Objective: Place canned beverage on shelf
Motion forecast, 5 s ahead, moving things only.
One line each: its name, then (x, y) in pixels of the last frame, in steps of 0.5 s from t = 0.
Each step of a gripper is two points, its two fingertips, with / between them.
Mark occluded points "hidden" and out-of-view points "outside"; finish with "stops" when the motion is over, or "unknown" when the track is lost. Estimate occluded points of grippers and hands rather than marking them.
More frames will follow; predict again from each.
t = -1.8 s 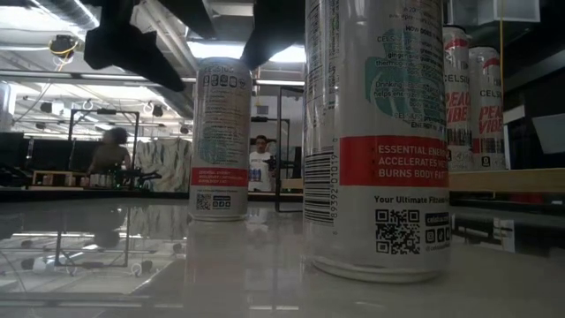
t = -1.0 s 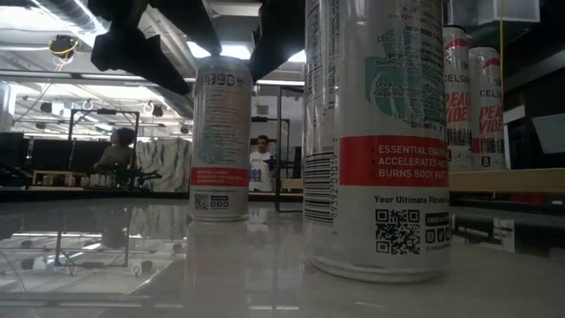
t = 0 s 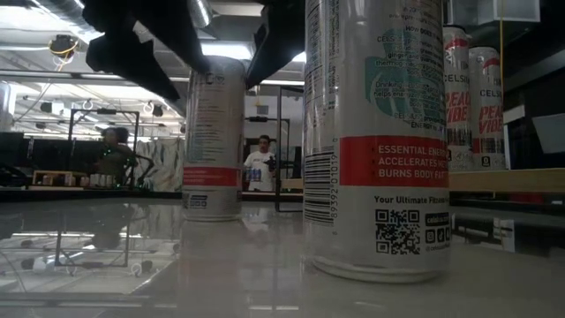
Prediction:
robot's left gripper: (181, 99)/(207, 73) (153, 114)/(177, 93) (159, 114)/(186, 94) (160, 115)/(188, 100) (175, 110)/(205, 99) (179, 102)/(207, 92) (153, 92)/(174, 69) (163, 110)/(186, 87) (170, 113)/(196, 94) (160, 117)/(184, 104) (146, 121)/(165, 105)
robot's right gripper: (248, 82)/(244, 86) (256, 88)/(249, 89) (233, 74)/(233, 74) (241, 73)/(236, 78) (250, 74)/(241, 82) (247, 40)/(237, 55) (244, 47)/(239, 53) (239, 52)/(235, 56) (238, 77)/(233, 78) (243, 79)/(237, 80) (235, 47)/(232, 53)

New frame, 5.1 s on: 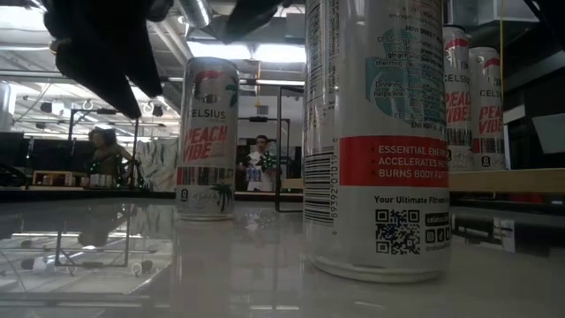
white Celsius Peach Vibe can: (207, 139) (207, 139) (207, 139) (207, 139) (211, 126) (227, 78) hidden hidden (561, 16) (560, 57) (550, 89)
robot's left gripper: (141, 119)/(159, 101) (108, 83)/(114, 54) (98, 81)/(99, 53) (86, 78)/(80, 48) (81, 76)/(72, 44) (84, 75)/(75, 44) (93, 74)/(88, 44) (75, 77)/(64, 44) stops
robot's right gripper: (230, 33)/(227, 44) outside/(204, 14) (185, 39)/(199, 65) (194, 77)/(208, 92) (202, 89)/(211, 99) outside/(238, 15) outside outside outside outside/(535, 21) outside/(518, 54)

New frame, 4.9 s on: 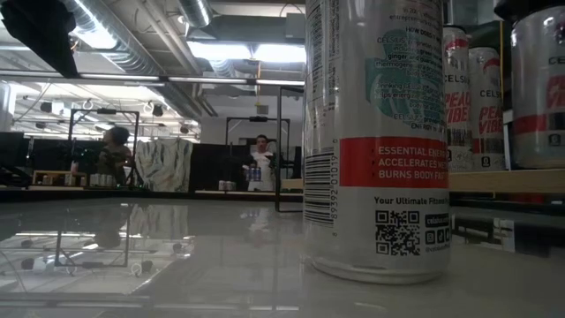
robot's left gripper: (76, 77)/(65, 44) (76, 77)/(65, 44) (76, 77)/(65, 43) (76, 77)/(65, 43) (76, 77)/(65, 43) (76, 77)/(65, 43) (76, 77)/(65, 44) (83, 74)/(75, 38) (143, 44)/outside (172, 43)/outside (215, 3)/outside
robot's right gripper: outside/(521, 52) outside/(520, 60) outside/(520, 66) outside/(521, 66) outside/(515, 55) outside/(516, 53) outside/(514, 41) outside outside outside outside

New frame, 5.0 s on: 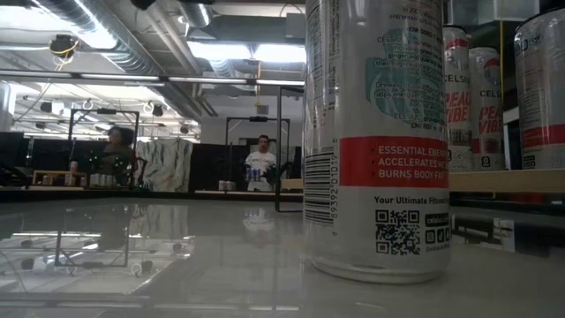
white Celsius Peach Vibe can: (376, 131) (376, 131) (376, 131) (376, 131) (376, 131) (376, 131) (376, 131) (348, 128) (337, 130) stops
robot's left gripper: (215, 3)/outside (233, 19)/outside (264, 31)/outside (272, 57)/outside (272, 56)/outside (272, 57)/outside (281, 95)/(314, 41) (280, 103)/(312, 46) (262, 106)/(286, 47) (246, 99)/(260, 25) (242, 108)/(256, 48)
robot's right gripper: outside outside outside outside outside outside outside outside outside outside/(369, 8) outside

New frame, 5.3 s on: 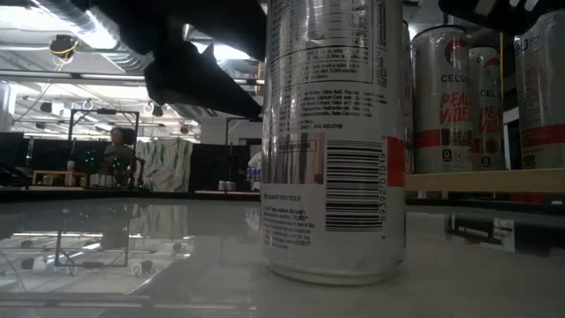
white Celsius Peach Vibe can: (334, 132) (333, 131) (330, 131) (320, 132) (320, 131) (325, 132) (326, 133) (326, 133) (325, 133) (313, 131) (299, 130)
robot's left gripper: (257, 114)/(283, 68) (277, 96)/(309, 36) (270, 101)/(297, 38) (245, 99)/(258, 28) (233, 93)/(237, 9) (219, 119)/(216, 62) (248, 125)/(268, 86) (266, 121)/(294, 79) (264, 122)/(291, 78) (259, 121)/(283, 74) (242, 126)/(262, 77)

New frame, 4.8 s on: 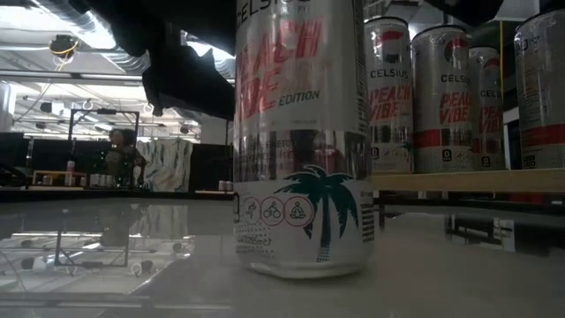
white Celsius Peach Vibe can: (302, 129) (295, 131) (294, 132) (294, 132) (294, 132) (294, 132) (294, 132) (294, 132) (294, 132) (291, 132) (288, 133)
robot's left gripper: (256, 120)/(279, 72) (220, 135)/(234, 91) stops
robot's right gripper: outside outside outside outside outside outside outside outside outside outside/(287, 8) outside/(272, 7)

